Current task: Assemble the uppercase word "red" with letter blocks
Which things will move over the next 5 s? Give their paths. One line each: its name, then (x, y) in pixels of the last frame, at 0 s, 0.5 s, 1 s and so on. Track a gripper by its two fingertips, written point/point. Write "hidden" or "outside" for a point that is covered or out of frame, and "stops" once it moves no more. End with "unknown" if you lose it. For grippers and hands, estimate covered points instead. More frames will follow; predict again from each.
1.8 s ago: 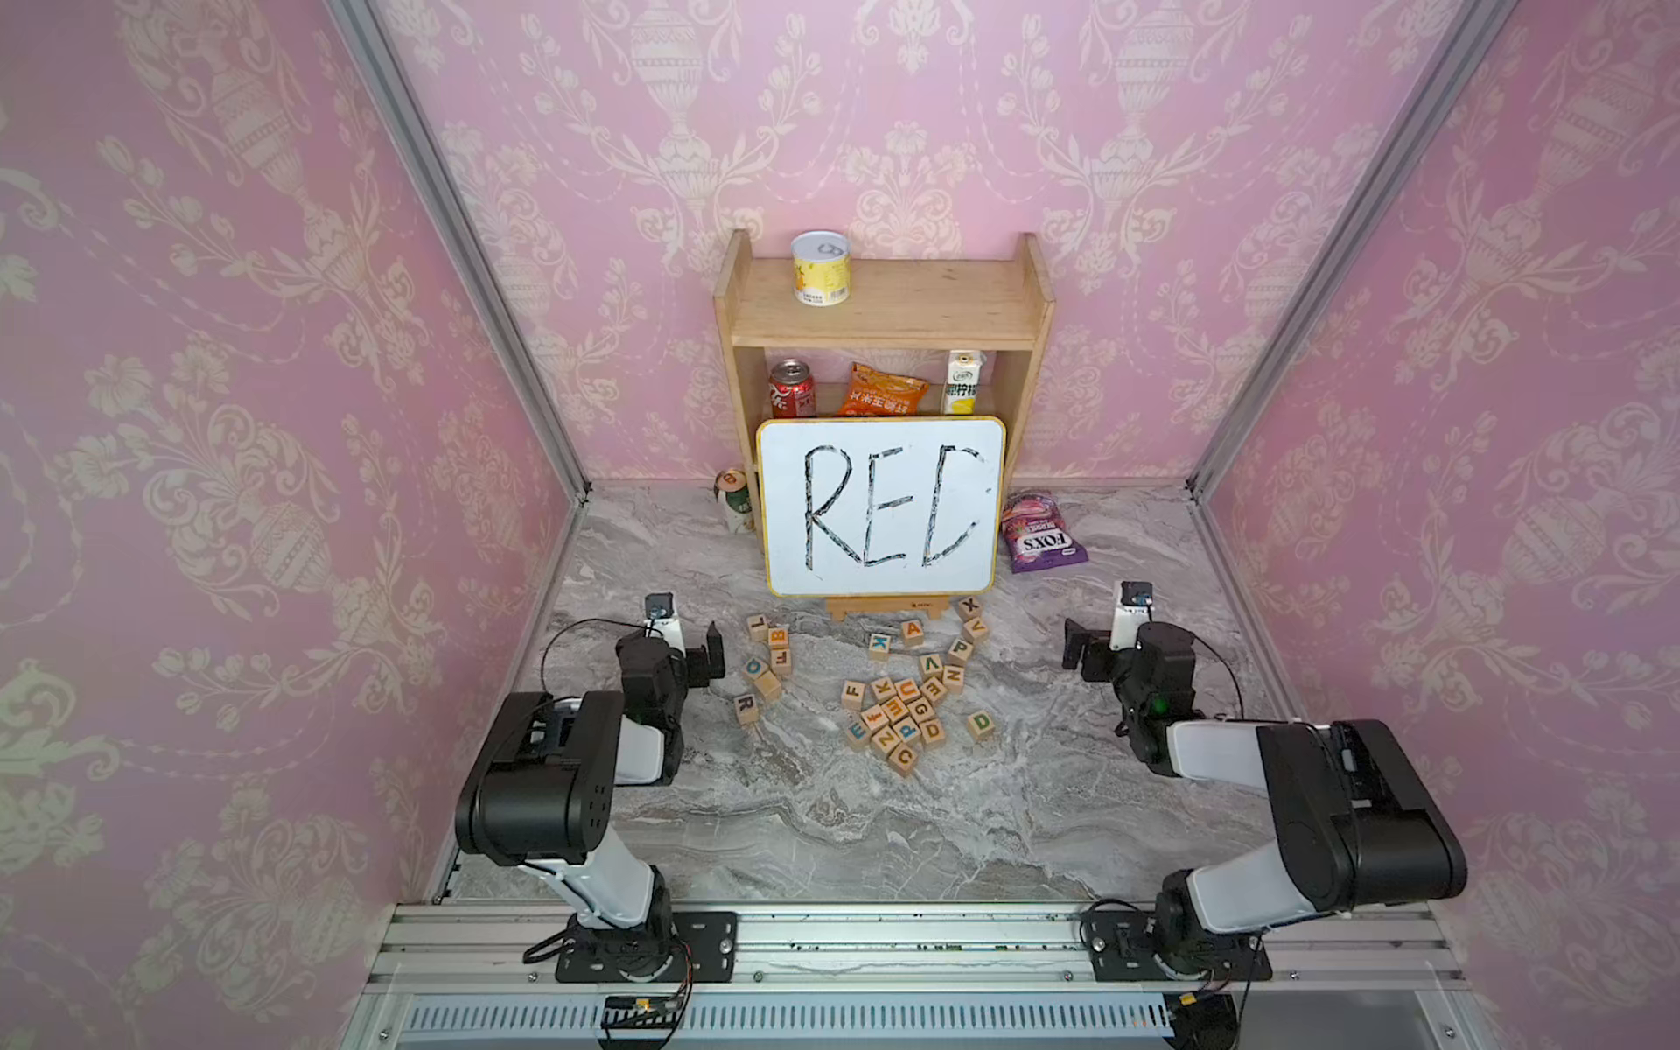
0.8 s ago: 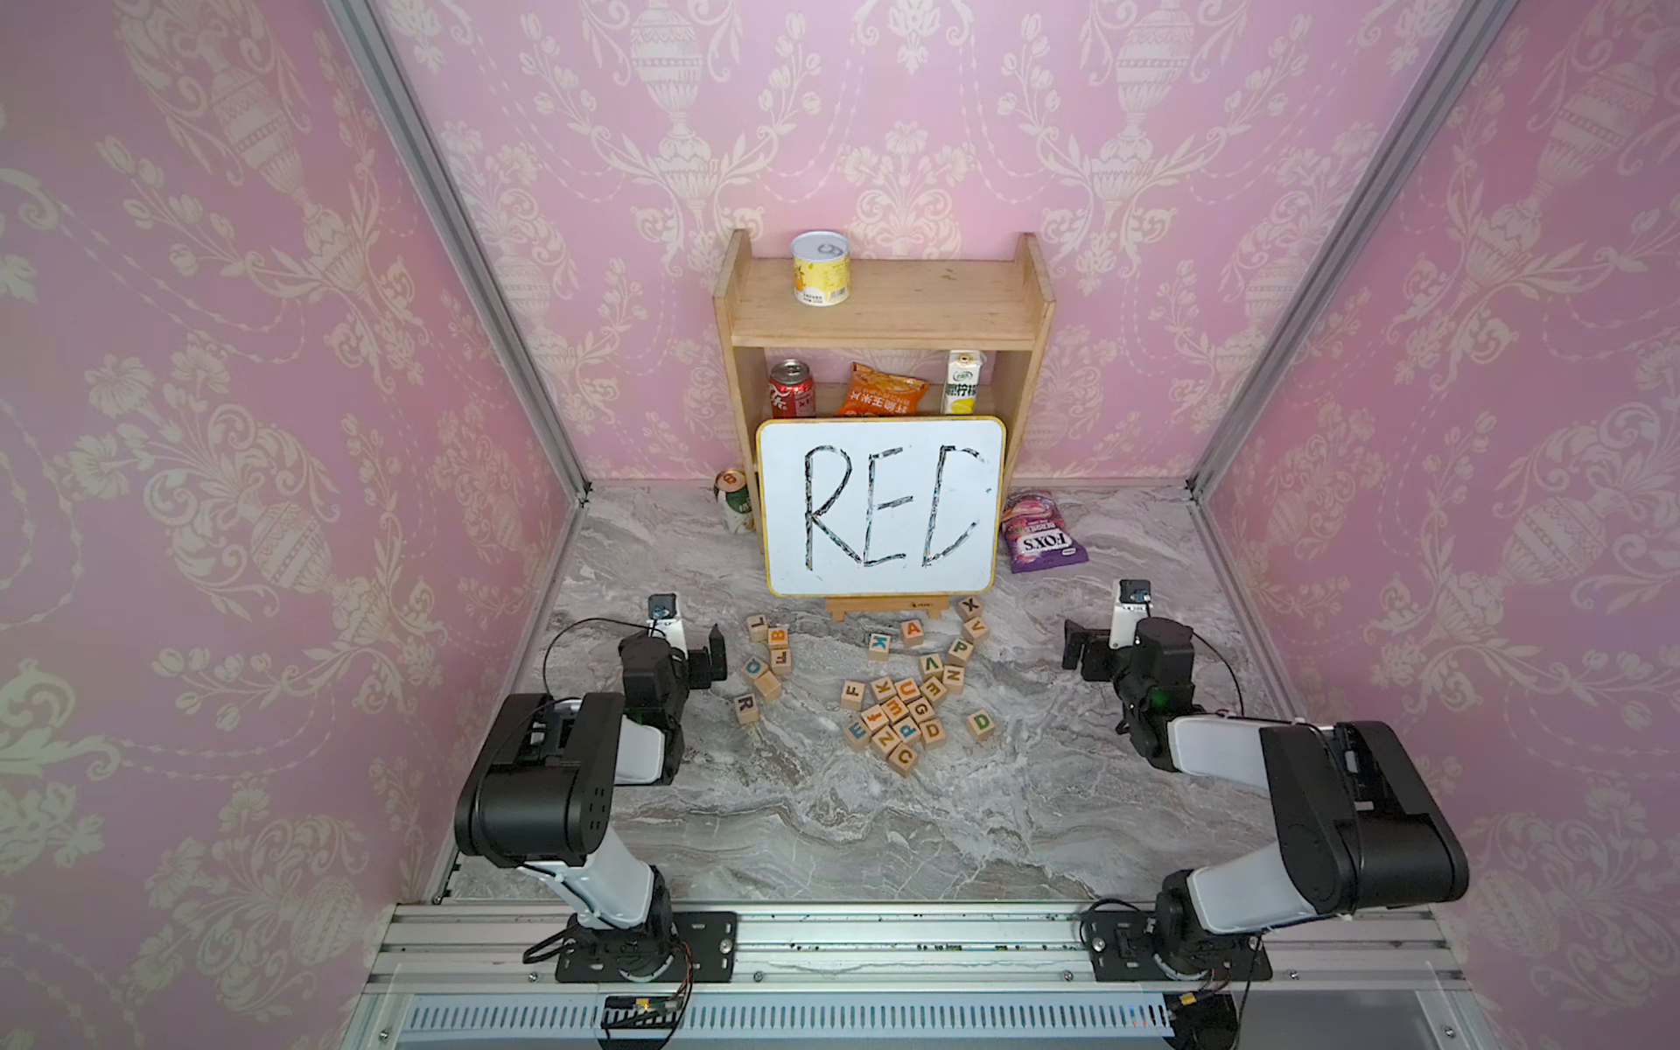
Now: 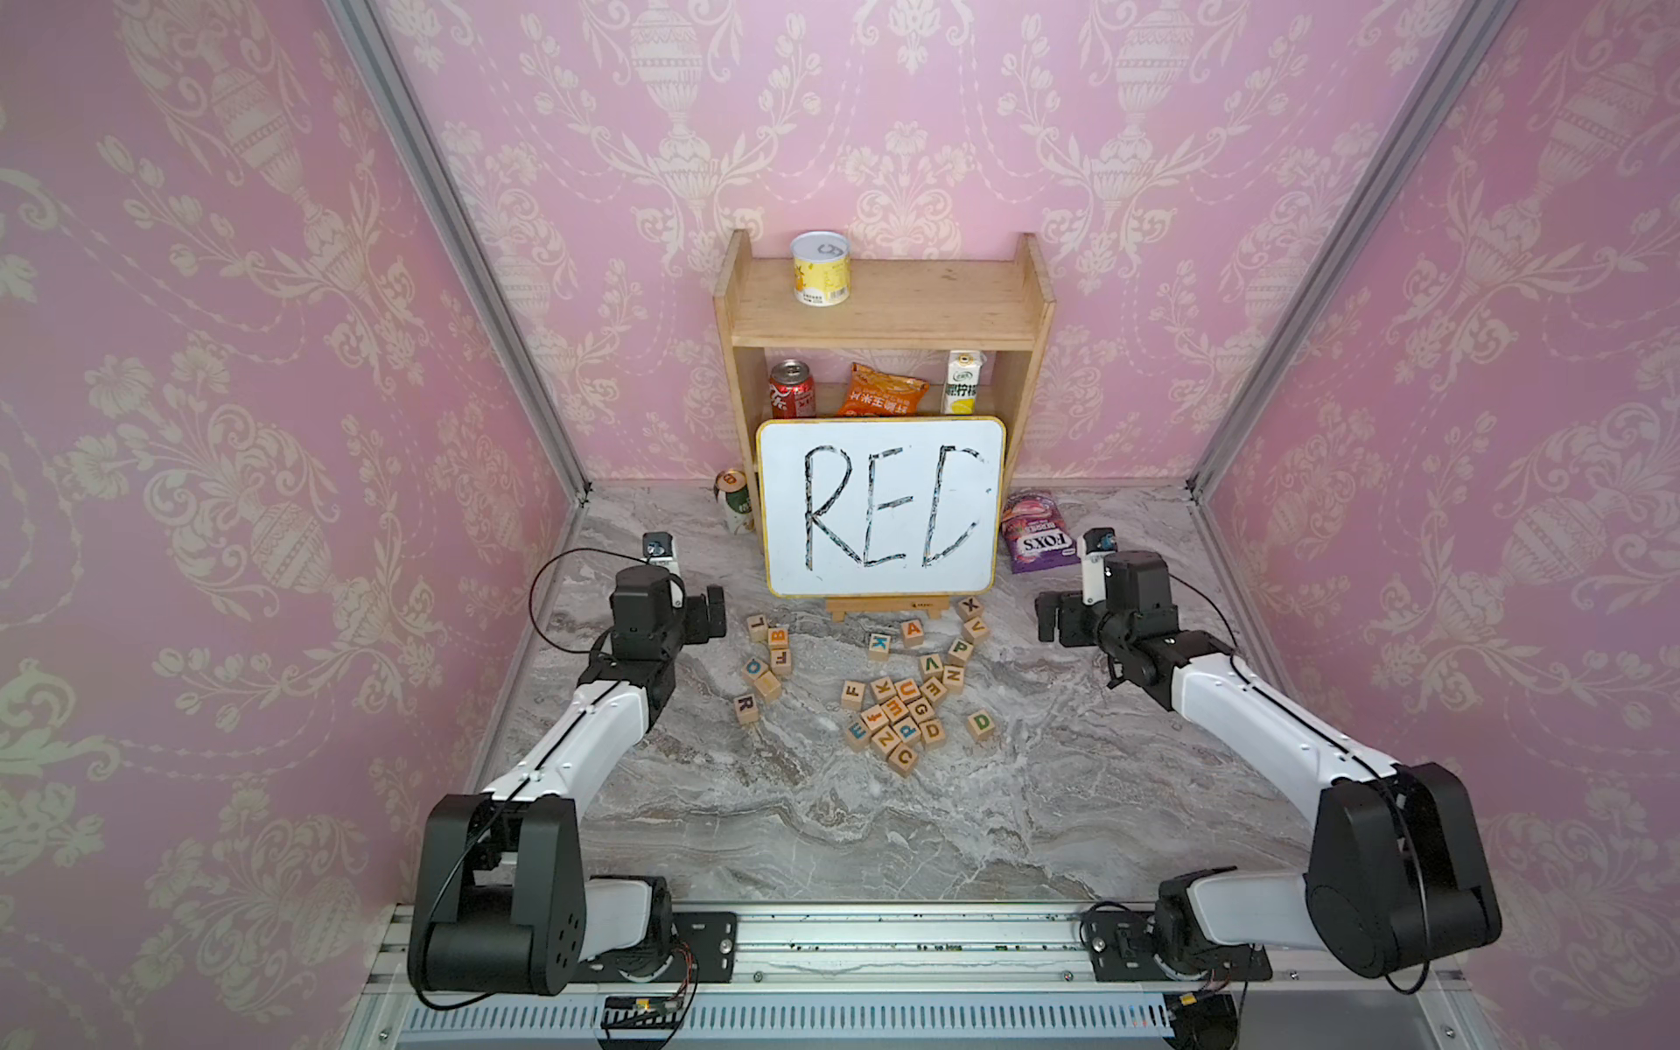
wooden letter block R: (745, 709) (745, 709) (745, 709) (745, 709) (745, 709) (745, 709) (745, 709) (745, 714) (753, 729) (773, 754) (795, 772)
robot's left gripper: (648, 593)/(715, 590) (665, 644)/(734, 637) (659, 689)/(731, 675) (673, 714)/(734, 696) (705, 711)/(751, 696) (722, 706)/(756, 695) (729, 706)/(755, 697) (730, 716)/(749, 707) (735, 730)/(751, 716) (750, 763)/(763, 744) (782, 774)/(791, 753)
robot's right gripper: (1036, 602)/(1100, 599) (961, 622)/(1023, 607) (897, 636)/(958, 612) (855, 703)/(918, 667) (856, 720)/(920, 682) (856, 720)/(920, 682) (859, 723)/(923, 684) (851, 723)/(912, 681) (852, 747)/(908, 701) (874, 770)/(927, 722) (896, 787)/(947, 738)

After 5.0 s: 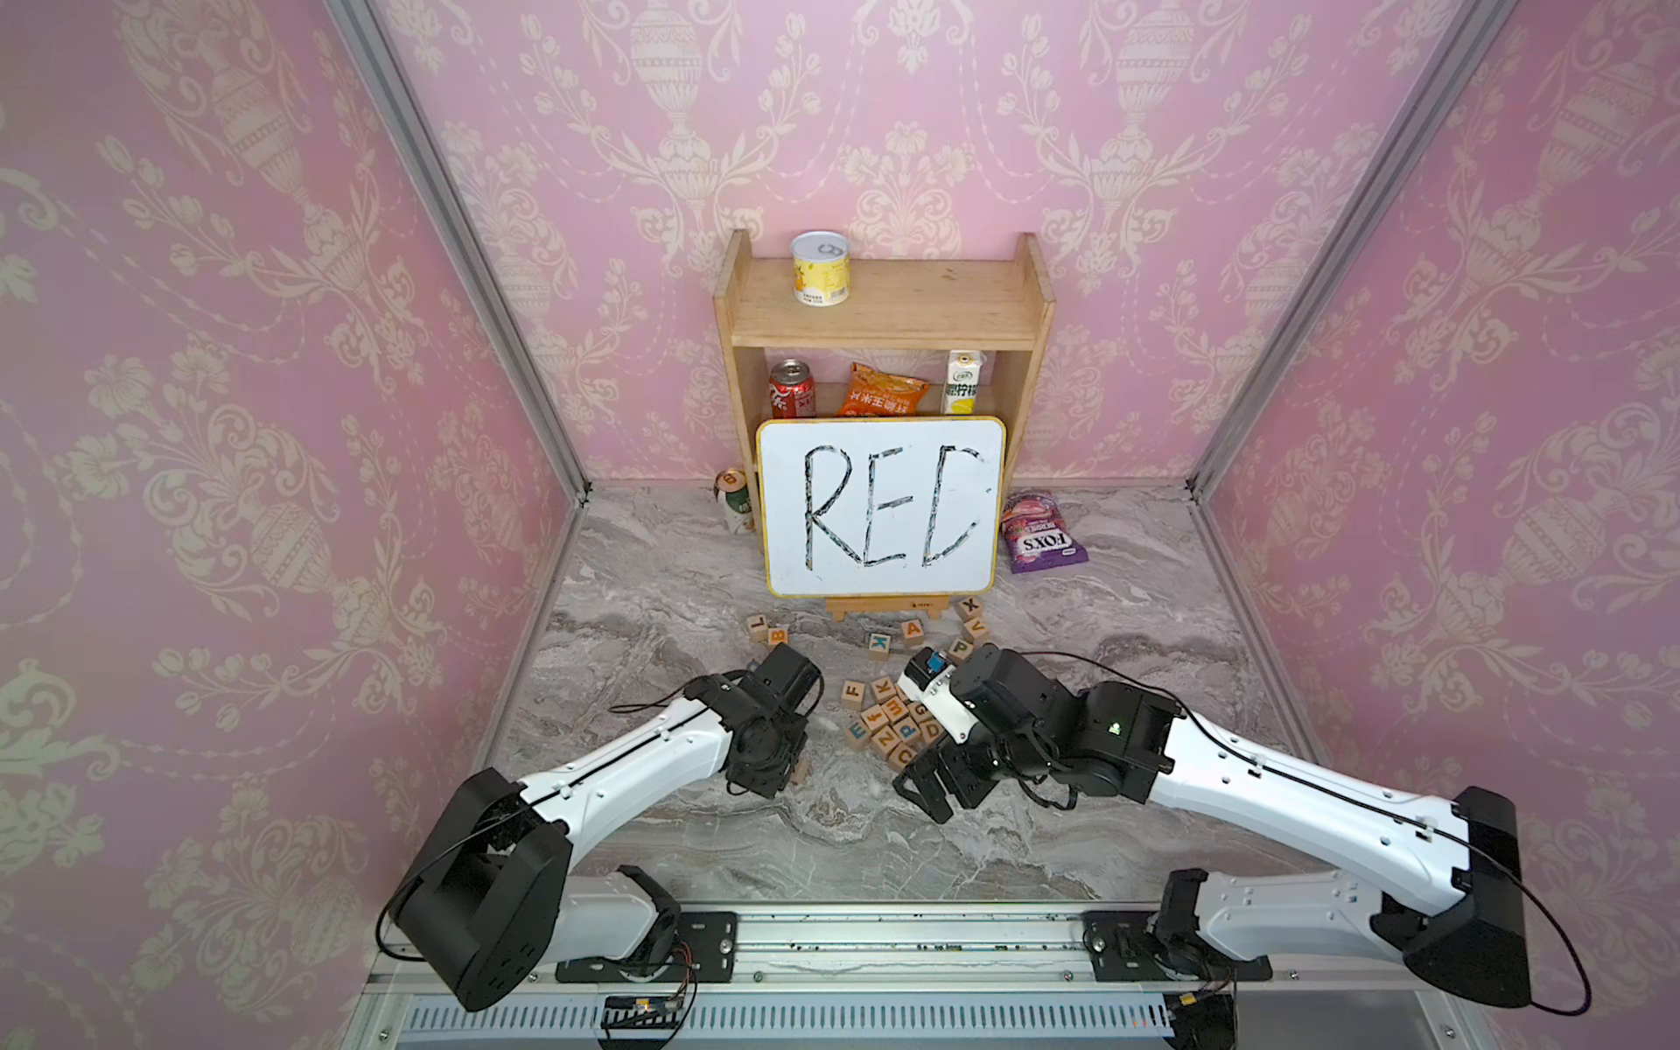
wooden letter block R: (795, 772) hidden hidden hidden hidden (795, 808) (795, 808) (795, 808) (795, 808) hidden hidden
robot's left gripper: (782, 774)/(791, 753) (804, 791)/(812, 769) (801, 815)/(813, 794) (782, 828)/(795, 807) (773, 831)/(799, 785) (736, 844)/(767, 777) (721, 835)/(776, 789) (758, 776)/(822, 776) (785, 782)/(827, 791) (778, 803)/(814, 808) (786, 805)/(808, 806)
robot's right gripper: (896, 787)/(947, 738) (904, 794)/(955, 744) (919, 823)/(969, 772) (931, 829)/(982, 780) (939, 830)/(989, 780) (932, 820)/(983, 770) (926, 815)/(977, 762) stops

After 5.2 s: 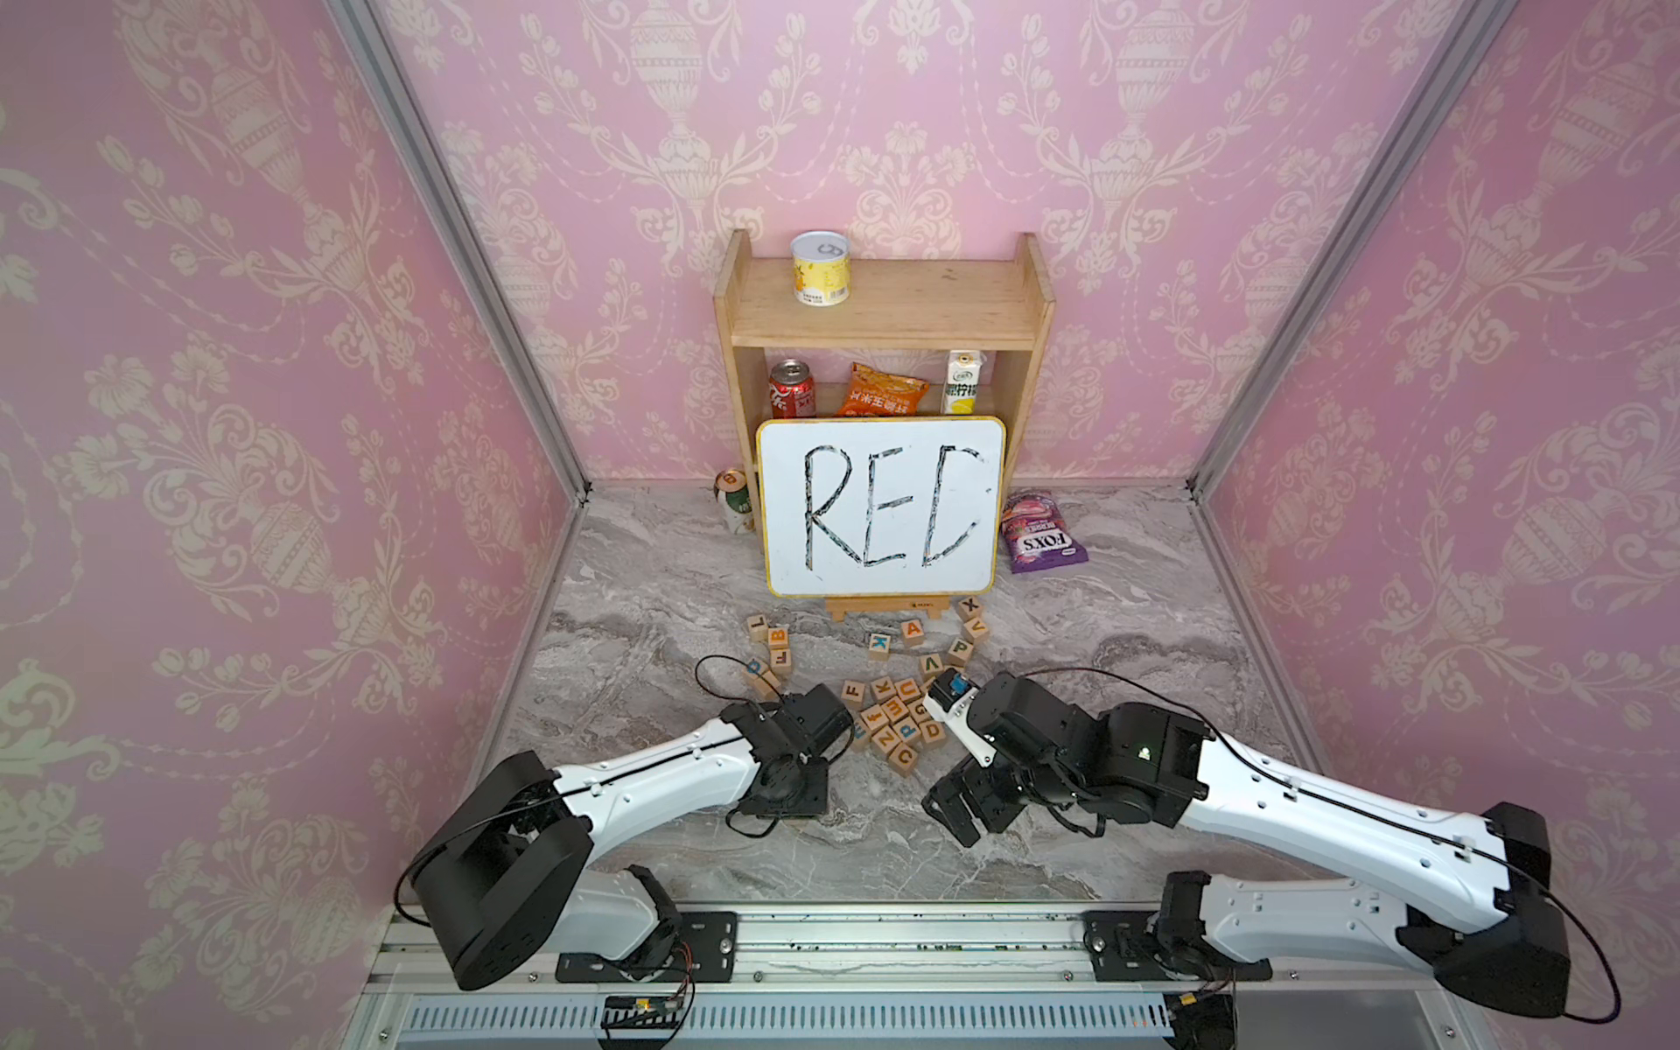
robot's left gripper: (787, 804)/(809, 804) (777, 805)/(819, 804) (785, 772)/(854, 771) (797, 745)/(866, 752) (804, 714)/(873, 726) (812, 701)/(880, 716) (805, 686)/(873, 698) (784, 678)/(852, 688) (752, 700)/(822, 710) (730, 721)/(801, 730) (723, 727)/(795, 737)
robot's right gripper: (925, 807)/(979, 755) (919, 805)/(973, 754) (914, 783)/(969, 741) (925, 761)/(984, 729) (931, 722)/(995, 700) (933, 700)/(997, 684) (917, 684)/(979, 670) (891, 685)/(952, 670) (861, 699)/(913, 683) (851, 697)/(891, 684) (839, 712)/(874, 698)

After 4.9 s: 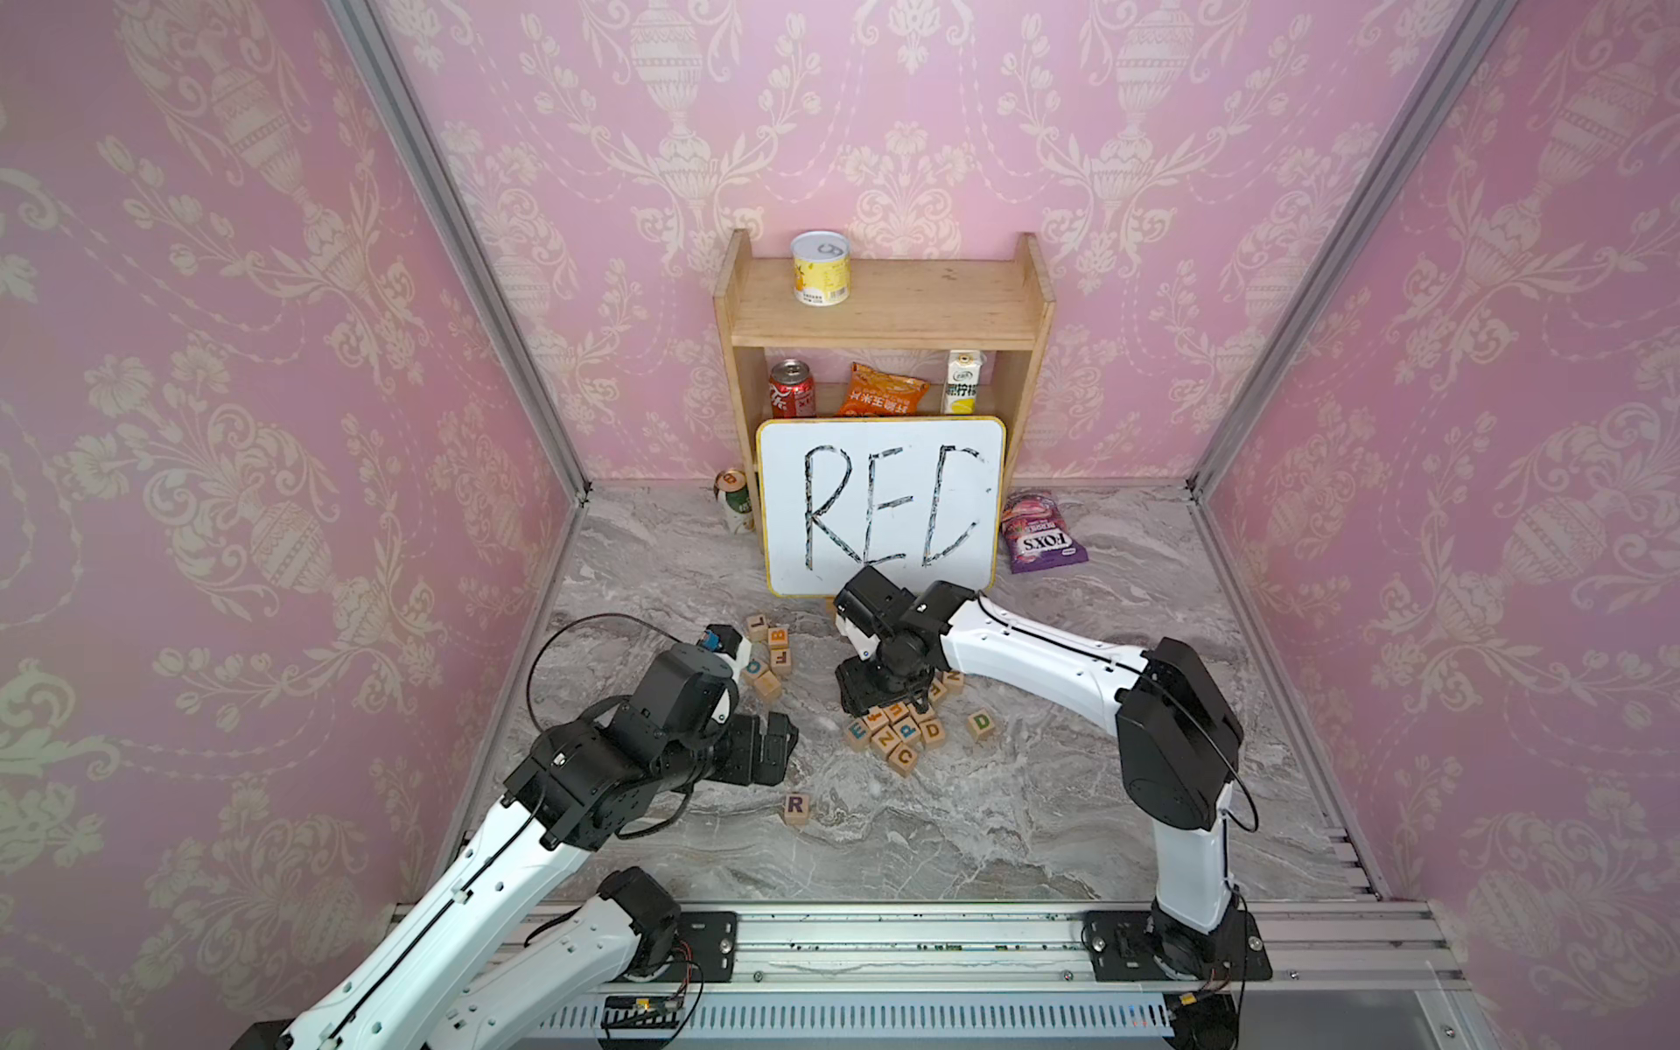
wooden letter block E: (856, 730) (856, 730) hidden hidden hidden hidden hidden hidden hidden hidden (837, 808)
robot's left gripper: (723, 727)/(795, 737) (723, 727)/(795, 737) (724, 730)/(796, 739) (728, 731)/(800, 740) (732, 729)/(804, 738) (731, 730)/(803, 739) (729, 733)/(801, 746) (717, 748)/(789, 763) (697, 766)/(770, 783) (678, 786)/(752, 802) (675, 791)/(748, 806)
robot's right gripper: (844, 707)/(880, 693) (820, 727)/(857, 713) (819, 730)/(855, 715) (840, 738)/(878, 721) (852, 733)/(869, 725) (850, 727)/(869, 722) (845, 723)/(864, 721) (848, 755)/(868, 754) (836, 780)/(857, 780) (836, 801)/(857, 801) (828, 798)/(849, 798)

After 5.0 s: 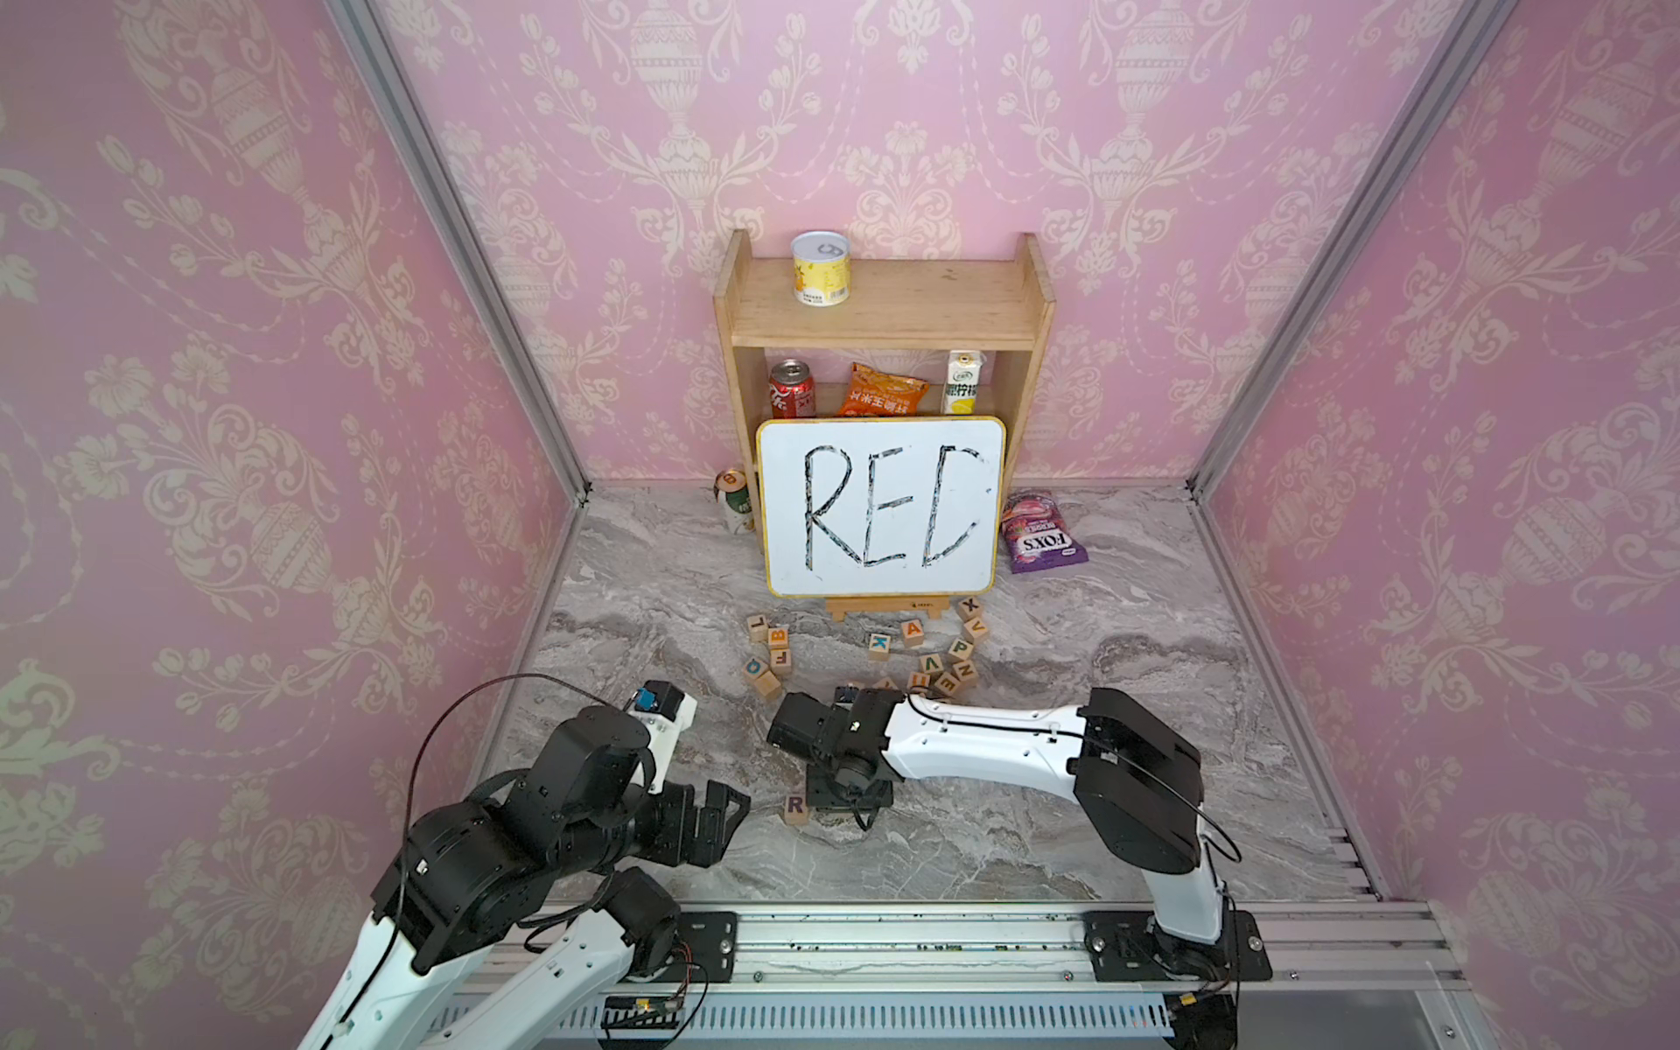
robot's left gripper: (675, 791)/(748, 806) (676, 790)/(749, 805) (675, 793)/(749, 806) (689, 775)/(763, 787) (721, 747)/(792, 758) (755, 727)/(823, 735) (790, 711)/(855, 718) (818, 701)/(880, 708) (832, 701)/(892, 709) (844, 692)/(903, 701) (849, 685)/(908, 695)
robot's right gripper: (828, 798)/(849, 798) (826, 803)/(853, 803) (823, 803)/(854, 802) (830, 780)/(863, 779) (837, 737)/(899, 735) (855, 724)/(925, 710) (894, 724)/(959, 700) (935, 723)/(998, 700) (949, 721)/(1000, 705) (963, 731)/(999, 720) (975, 729)/(990, 725)

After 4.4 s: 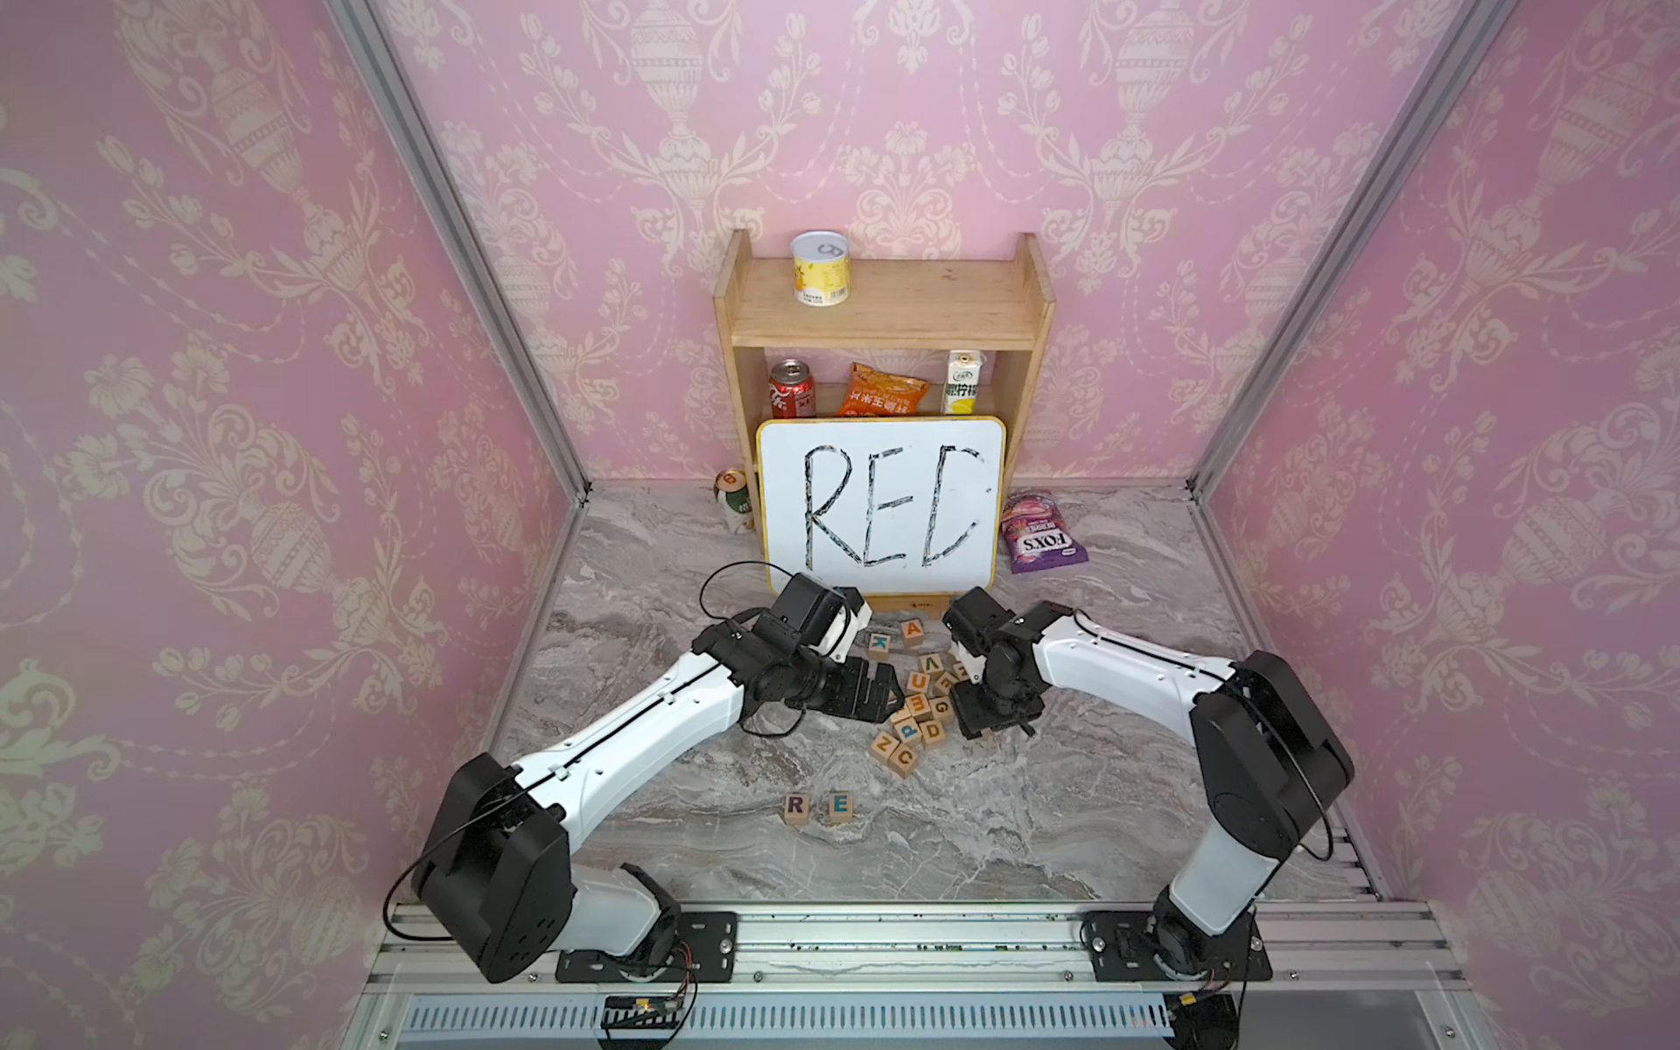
robot's left gripper: (842, 693)/(902, 702) (849, 686)/(908, 695) (849, 684)/(908, 694) (844, 682)/(904, 692) (831, 694)/(892, 703) (834, 722)/(898, 737) (812, 743)/(877, 759) (781, 760)/(845, 776) (755, 773)/(820, 788) (745, 778)/(812, 792) (742, 777)/(809, 789)
robot's right gripper: (963, 731)/(1000, 719) (974, 730)/(991, 725) (973, 730)/(990, 724) (973, 718)/(991, 714) (978, 733)/(997, 729) (983, 751)/(1003, 749) (978, 773)/(998, 773) (960, 782)/(981, 783) (929, 791)/(949, 791) (890, 793)/(910, 792) (872, 799)/(892, 798)

